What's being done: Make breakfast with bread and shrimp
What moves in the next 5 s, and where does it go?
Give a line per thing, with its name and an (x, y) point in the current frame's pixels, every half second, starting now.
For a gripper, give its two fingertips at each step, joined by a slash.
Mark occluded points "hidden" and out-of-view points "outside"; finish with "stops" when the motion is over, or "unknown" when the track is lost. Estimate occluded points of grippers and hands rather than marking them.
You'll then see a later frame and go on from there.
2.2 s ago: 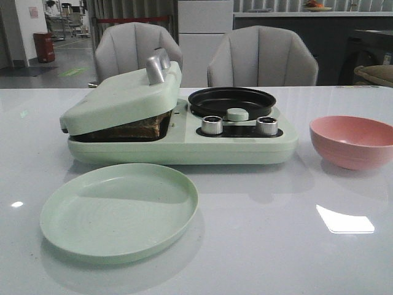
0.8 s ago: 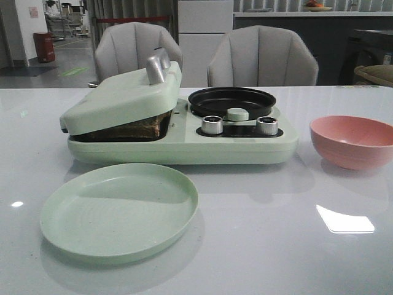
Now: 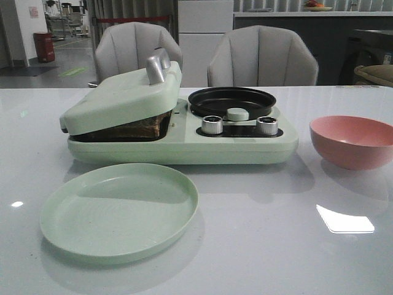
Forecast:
pink bowl: (354, 142) (354, 142) (354, 142) (352, 131) (320, 99) (248, 61) (233, 42) (226, 42) (233, 68) (237, 56) (245, 35)
orange shrimp: hidden hidden hidden hidden hidden (235, 68) (231, 65) (226, 71) (237, 101) (236, 104) (235, 106)
robot's right gripper: outside outside (382, 133)/outside (386, 131)/outside (364, 74)/(374, 78) (266, 54)/(275, 55) (262, 42)/(272, 41) (247, 37)/(255, 32) (246, 49)/(252, 40) (249, 27)/(255, 16) outside

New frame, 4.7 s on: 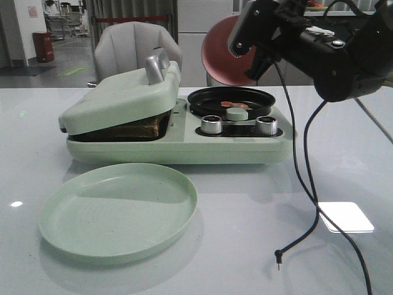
pink bowl: (237, 50) (249, 26) (261, 3) (344, 42) (359, 101) (360, 146) (361, 150) stops
robot's right gripper: (249, 23)/(254, 13) outside outside (385, 38)/outside outside outside outside outside outside outside outside

